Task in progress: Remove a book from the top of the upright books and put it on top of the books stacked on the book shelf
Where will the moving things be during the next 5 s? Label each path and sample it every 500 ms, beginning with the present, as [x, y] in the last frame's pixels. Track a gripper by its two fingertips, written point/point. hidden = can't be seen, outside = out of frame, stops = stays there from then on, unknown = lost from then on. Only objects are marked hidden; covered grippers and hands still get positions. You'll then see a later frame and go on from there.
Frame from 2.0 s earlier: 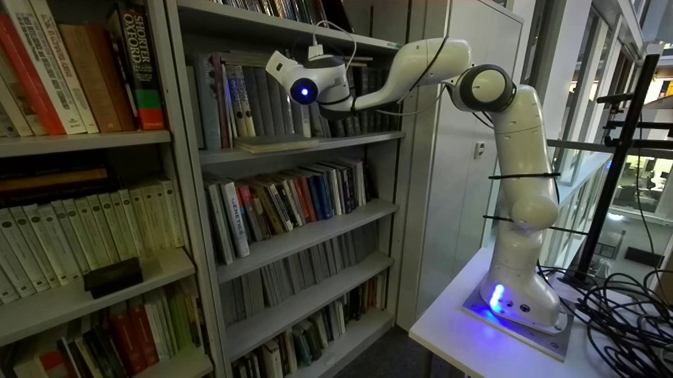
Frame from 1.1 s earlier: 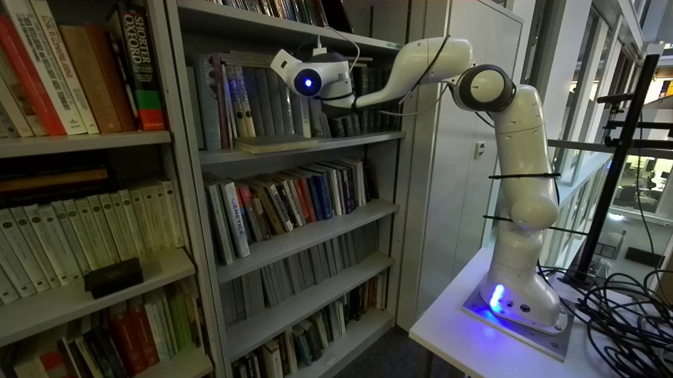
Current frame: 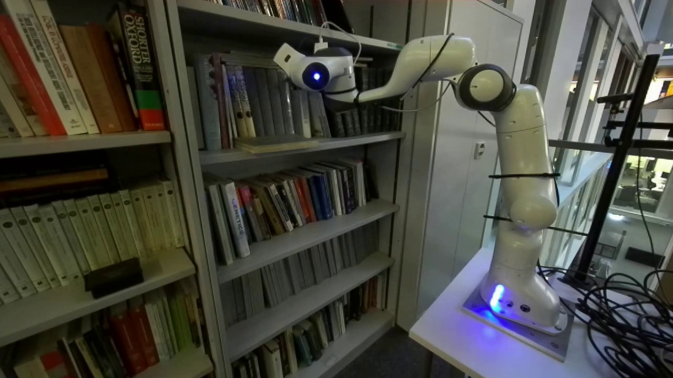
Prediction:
gripper: [287, 56]/[290, 76] [288, 55]/[291, 76] [289, 53]/[293, 79] [289, 56]/[292, 76] [290, 55]/[294, 76] [297, 51]/[300, 71] [295, 52]/[298, 70] [292, 57]/[294, 62] [292, 57]/[293, 60] [290, 53]/[293, 66] [288, 45]/[293, 69]

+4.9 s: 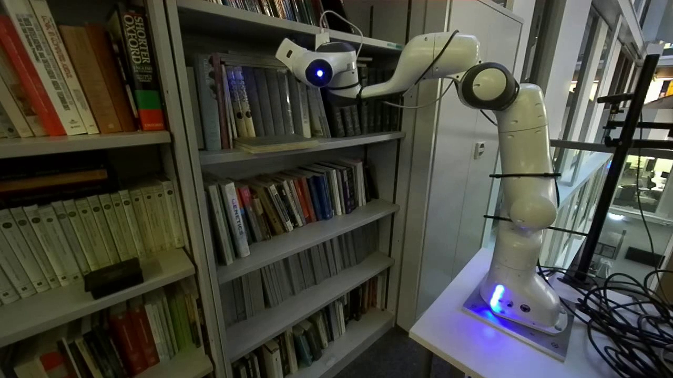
gripper: [289, 45]/[294, 68] [287, 52]/[292, 72] [286, 50]/[293, 75] [286, 44]/[292, 70] [284, 46]/[290, 72] [279, 58]/[285, 77] [289, 55]/[295, 79] [295, 57]/[298, 72] [296, 53]/[300, 72] stops

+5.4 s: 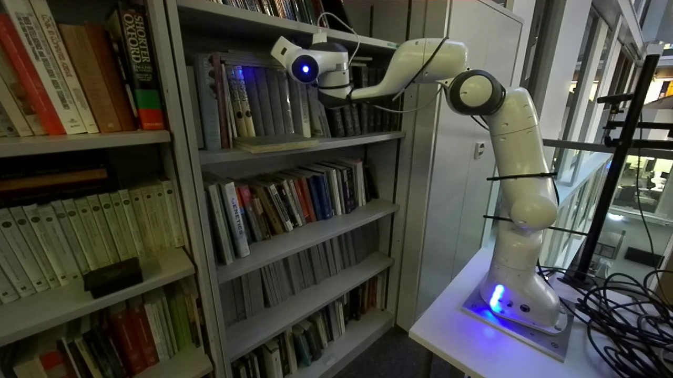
thin grey book: [256, 58] [256, 58] [256, 58] [256, 57] [256, 56] [263, 60] [270, 64] [276, 69] [278, 81] [275, 100] [272, 113]
gripper: [293, 49]/[296, 66] [292, 56]/[293, 59] [292, 55]/[292, 58] [288, 54]/[289, 57] [290, 51]/[291, 54] [307, 56]/[307, 60] [314, 73]/[314, 76] [320, 82]/[320, 86] [322, 84]/[322, 88] [316, 88]/[316, 92] [314, 102]/[314, 106]

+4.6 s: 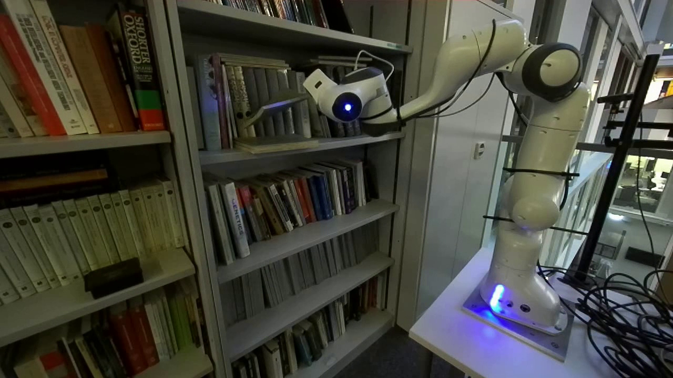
thin grey book: [274, 104] [271, 115] [271, 124] [271, 128] [271, 132] [270, 136] [270, 137] stops
gripper: [316, 91]/[316, 94] [314, 105]/[314, 108] [316, 120]/[316, 123] [337, 133]/[337, 137] [332, 133]/[332, 136] [316, 122]/[316, 126] [317, 122]/[317, 128] [318, 112]/[317, 132] [315, 115]/[313, 140] [312, 115]/[312, 140] [312, 96]/[313, 122]

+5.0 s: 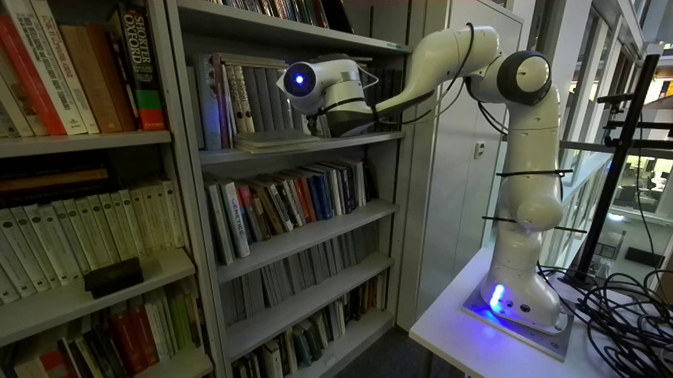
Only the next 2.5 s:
gripper: [312, 96]/[313, 122] [317, 79]/[319, 106] [313, 94]/[319, 120] [318, 115]/[333, 134] [316, 108]/[340, 122] [322, 118]/[351, 125]

